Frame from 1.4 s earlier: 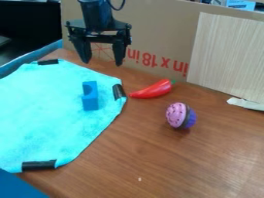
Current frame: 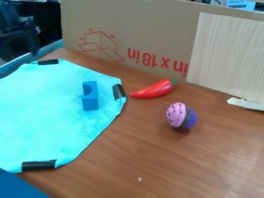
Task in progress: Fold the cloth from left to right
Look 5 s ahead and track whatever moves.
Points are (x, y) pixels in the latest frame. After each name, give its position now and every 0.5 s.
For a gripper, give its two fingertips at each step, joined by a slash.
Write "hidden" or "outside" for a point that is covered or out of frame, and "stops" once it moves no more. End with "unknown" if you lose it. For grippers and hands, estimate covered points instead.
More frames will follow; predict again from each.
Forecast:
turquoise cloth: (49, 111) (49, 111) (49, 111) (49, 111) (49, 111) (49, 111) (49, 111) (48, 111) (47, 111) (48, 111) (55, 113)
black robot gripper: (7, 62)/(35, 55) (0, 67)/(18, 61) outside outside outside outside outside outside outside outside (20, 89)/(24, 88)

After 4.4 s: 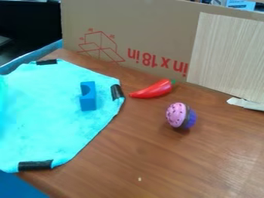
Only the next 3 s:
turquoise cloth: (47, 111) (54, 112) (60, 113) (65, 110) (70, 109) (74, 108) (78, 105)
black robot gripper: outside (20, 89)/(24, 88) (55, 86)/(59, 85) (73, 77)/(78, 76) (85, 78)/(90, 78) (96, 81)/(101, 80) (104, 82)/(108, 81)

